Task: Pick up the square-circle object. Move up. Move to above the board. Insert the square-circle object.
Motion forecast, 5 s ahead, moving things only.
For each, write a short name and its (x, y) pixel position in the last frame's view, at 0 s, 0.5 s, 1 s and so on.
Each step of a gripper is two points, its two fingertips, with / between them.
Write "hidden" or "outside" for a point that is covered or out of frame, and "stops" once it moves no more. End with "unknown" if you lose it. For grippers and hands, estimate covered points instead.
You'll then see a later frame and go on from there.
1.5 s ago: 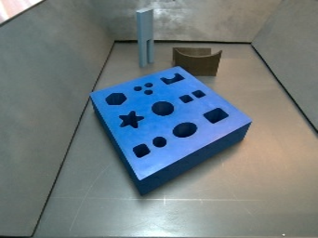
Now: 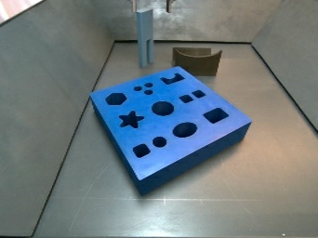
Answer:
light blue square-circle peg: (146, 37) (146, 37) (146, 37) (145, 37) (145, 38) (144, 38) (143, 38) (143, 38) (142, 36) (142, 26) (155, 7)
gripper: (167, 13)/(138, 14) (165, 22)/(137, 23) (158, 28)/(134, 32) (157, 34)/(134, 39) (151, 32)/(130, 38) (154, 29)/(132, 35) (149, 26)/(140, 29) (150, 25)/(140, 28) (149, 26)/(139, 29) (149, 12)/(138, 15) outside

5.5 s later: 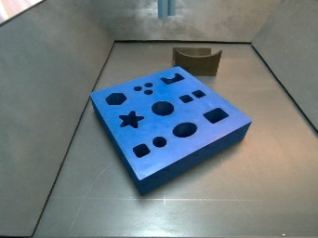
light blue square-circle peg: (167, 0) (162, 0) (155, 0) (149, 8) (144, 22) (144, 37) (146, 53) (147, 68) (149, 82) (154, 91) (155, 96)
gripper: outside outside outside outside outside (159, 36)/(129, 36) (163, 38)/(132, 40) (160, 62)/(134, 67) (167, 71)/(141, 77) (172, 81)/(148, 86) (171, 77)/(147, 83)

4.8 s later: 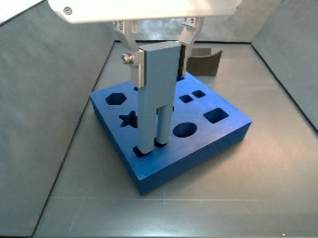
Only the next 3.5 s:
light blue square-circle peg: (158, 94) (152, 99) (147, 104) (132, 112) (114, 122) (118, 129) (123, 131) (121, 132)
blue board with shaped holes: (166, 122) (164, 123) (162, 123) (156, 127) (150, 134) stops
gripper: (173, 77)/(149, 83) (169, 83)/(145, 89) (166, 84)/(142, 90) (149, 99)/(124, 106) (128, 118)/(98, 128) (136, 125)/(108, 134) (143, 128)/(116, 137) (137, 128)/(110, 137)

